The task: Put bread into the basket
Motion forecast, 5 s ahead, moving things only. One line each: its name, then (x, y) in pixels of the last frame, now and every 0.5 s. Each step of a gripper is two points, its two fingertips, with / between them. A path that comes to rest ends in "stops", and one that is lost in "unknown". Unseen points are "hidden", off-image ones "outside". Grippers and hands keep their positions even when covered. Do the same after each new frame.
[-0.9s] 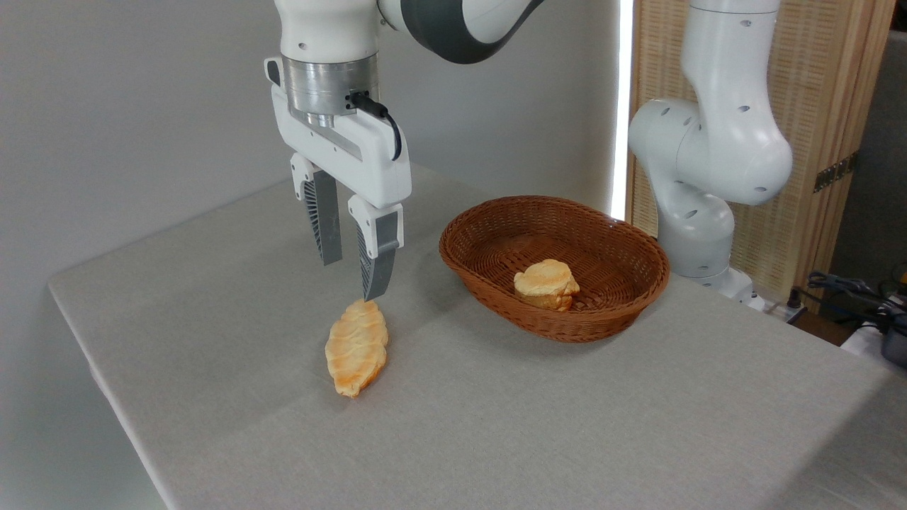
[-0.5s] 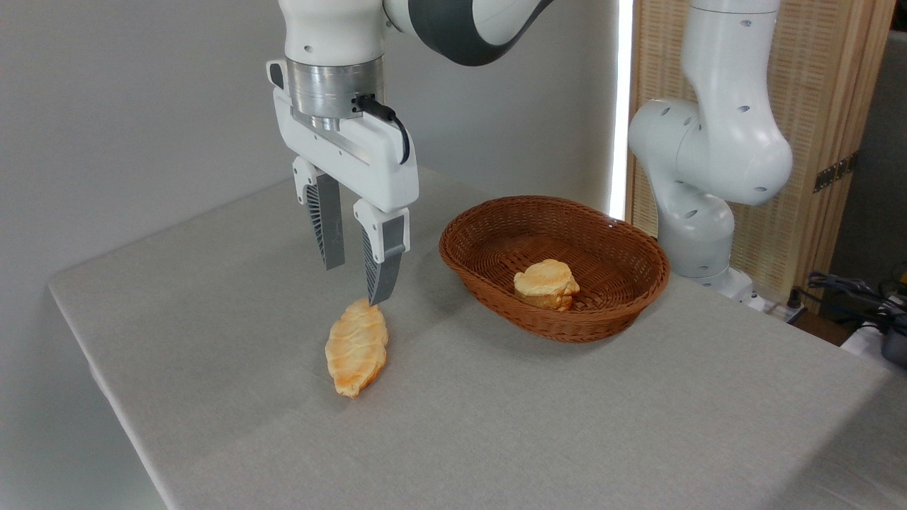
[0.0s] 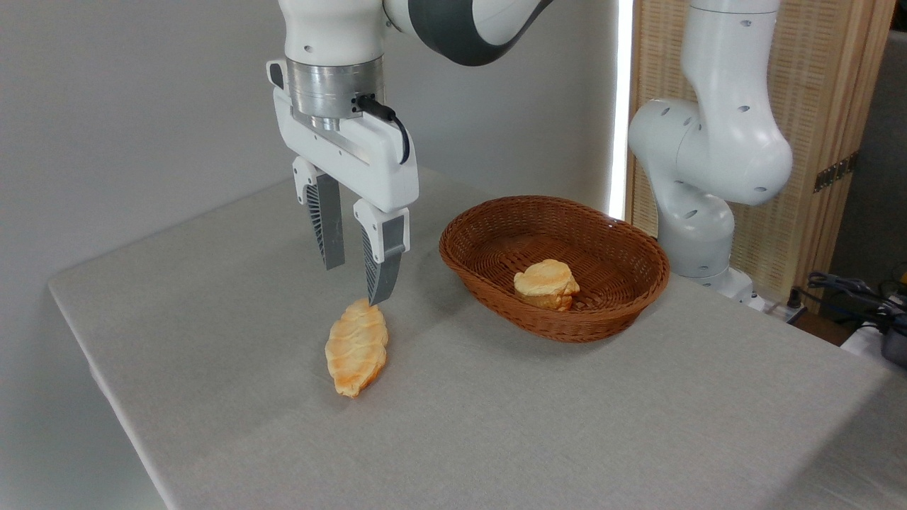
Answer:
white two-finger gripper: (336, 266)/(378, 302) (318, 250)/(361, 288) (314, 249)/(358, 287) (312, 248)/(357, 286) (310, 248)/(356, 285) (310, 258)/(363, 288) (314, 292)/(374, 311) (317, 326)/(380, 340) (325, 334)/(385, 348) (327, 336)/(387, 348) (332, 334)/(380, 346)

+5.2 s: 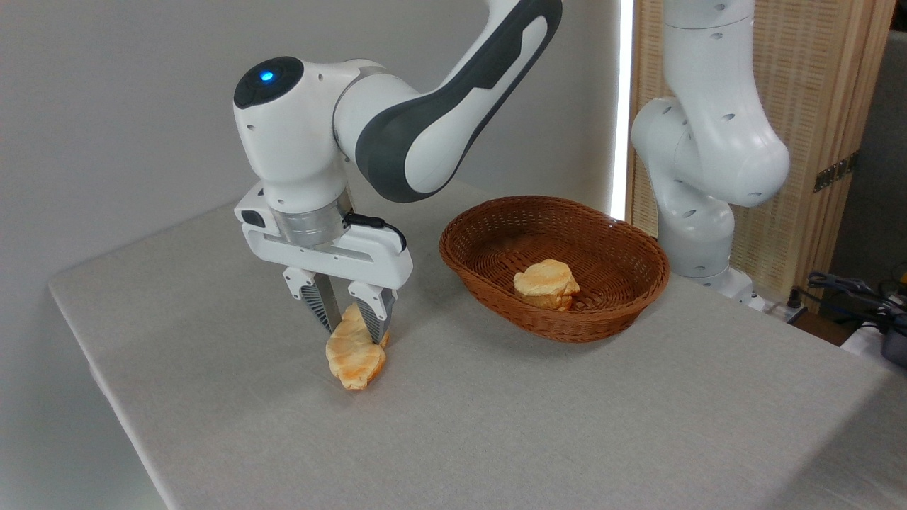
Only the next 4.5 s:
long golden bread: (357, 346) (340, 330) (355, 261) (418, 229) (484, 228) (492, 236) (495, 252) stops
white two-finger gripper: (335, 333)/(377, 344) (320, 312)/(360, 326) (340, 240)/(375, 258) (410, 211)/(436, 229) (481, 213)/(498, 231) (489, 211)/(508, 237) (471, 213)/(494, 239) (377, 213)/(413, 245) (334, 234)/(376, 266) (310, 256)/(354, 286)

